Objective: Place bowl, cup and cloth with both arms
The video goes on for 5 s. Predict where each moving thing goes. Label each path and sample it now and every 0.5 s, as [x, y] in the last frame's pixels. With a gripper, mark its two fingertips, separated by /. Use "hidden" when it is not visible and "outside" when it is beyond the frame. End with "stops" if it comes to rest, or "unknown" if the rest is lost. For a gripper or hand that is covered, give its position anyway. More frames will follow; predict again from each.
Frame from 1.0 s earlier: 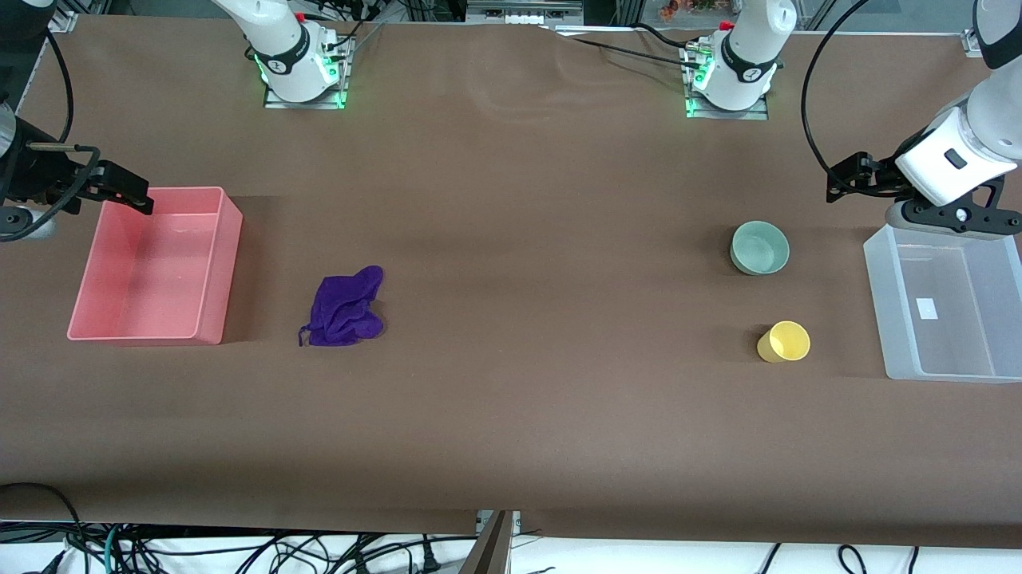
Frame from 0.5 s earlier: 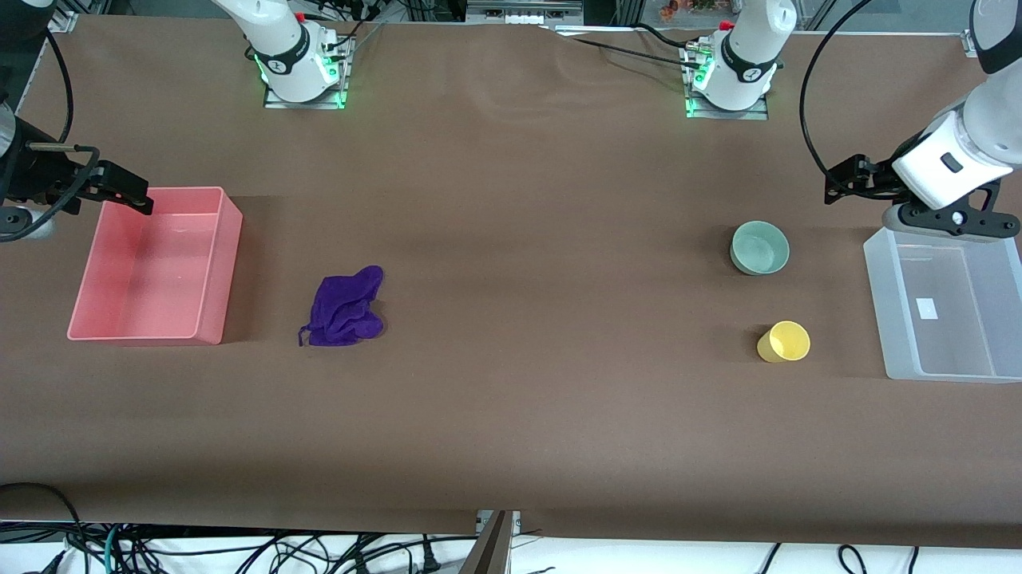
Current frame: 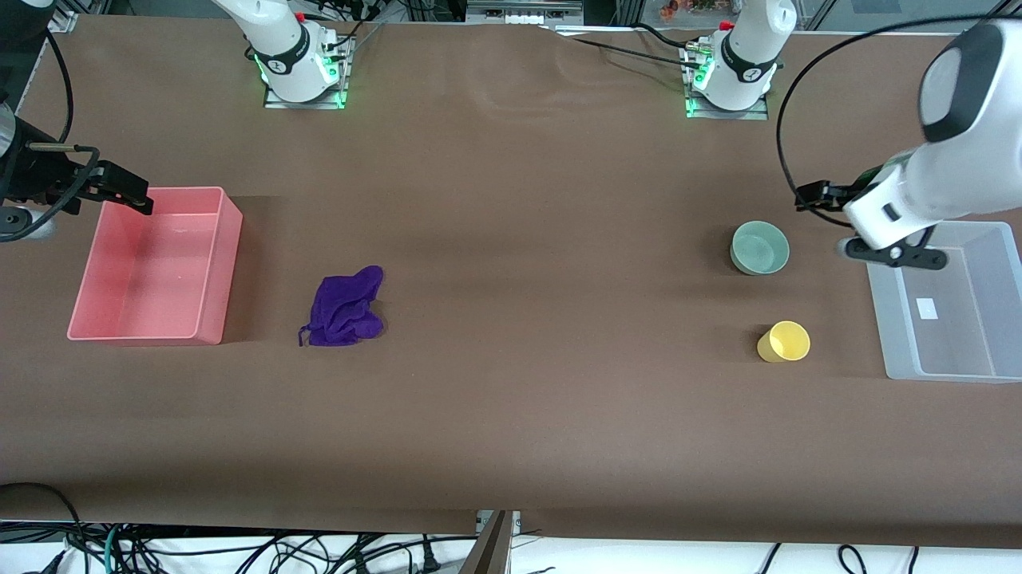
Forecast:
green bowl: [760, 247] [760, 247] [760, 247] [760, 248] [769, 253] [866, 244] [953, 251] [946, 269] [940, 286] hidden hidden
purple cloth: [345, 308] [345, 308] [345, 308] [346, 307] [351, 303] [350, 303] [311, 306] [249, 279] [187, 252] [169, 244] [182, 250]
robot's left gripper: [800, 205]/[855, 213] [770, 231]/[816, 245] [761, 246]/[800, 265] [761, 257]/[779, 268] [787, 270]/[788, 271] [896, 260]/[897, 261] [984, 271]/[985, 271] [967, 296]/[972, 299] [966, 289]/[1002, 315] [857, 318]/[899, 345] [795, 340]/[835, 359]
robot's right gripper: [81, 208]/[148, 209] [94, 226]/[159, 226] [184, 291]/[241, 287] [283, 325]/[327, 321] [330, 323]/[370, 320] [346, 325]/[364, 324] [303, 315]/[310, 314] [154, 254]/[163, 252] [141, 250]/[148, 249] [142, 257]/[169, 252] [83, 258]/[142, 240]

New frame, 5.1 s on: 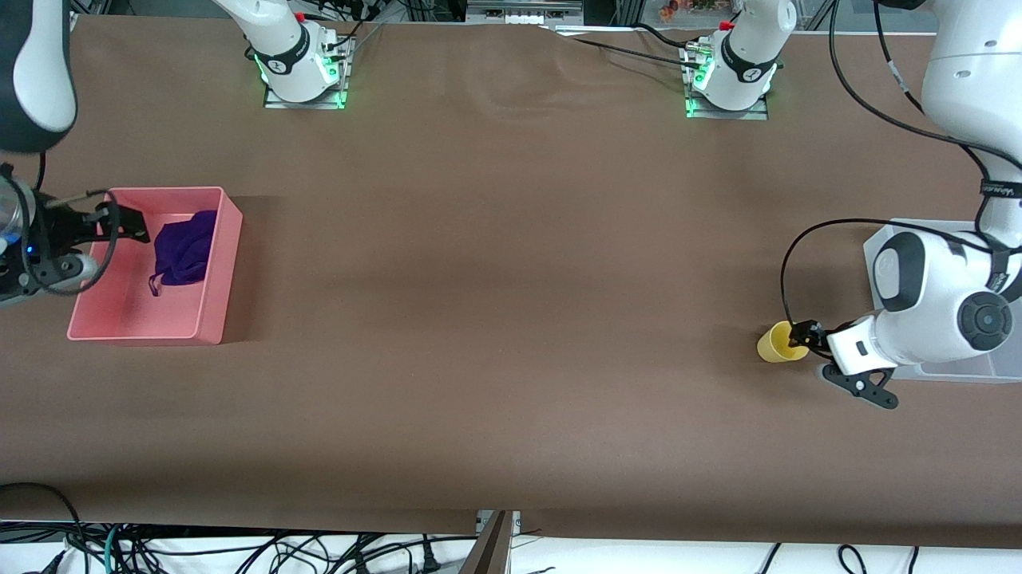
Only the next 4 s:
yellow cup: [784, 341] [788, 339] [821, 318] [864, 304] [907, 290] [934, 281] stops
robot's left gripper: [792, 342]/[829, 360] [788, 347]/[794, 350] [834, 328]/[836, 329] [956, 279]/[958, 280] [961, 284]/[963, 285] [951, 286]/[967, 296] [920, 263]/[970, 287] [835, 242]/[892, 259] [821, 228]/[882, 239]
robot's right gripper: [85, 258]/[145, 237] [38, 254]/[112, 231] [48, 200]/[120, 192] [69, 201]/[139, 192] stops

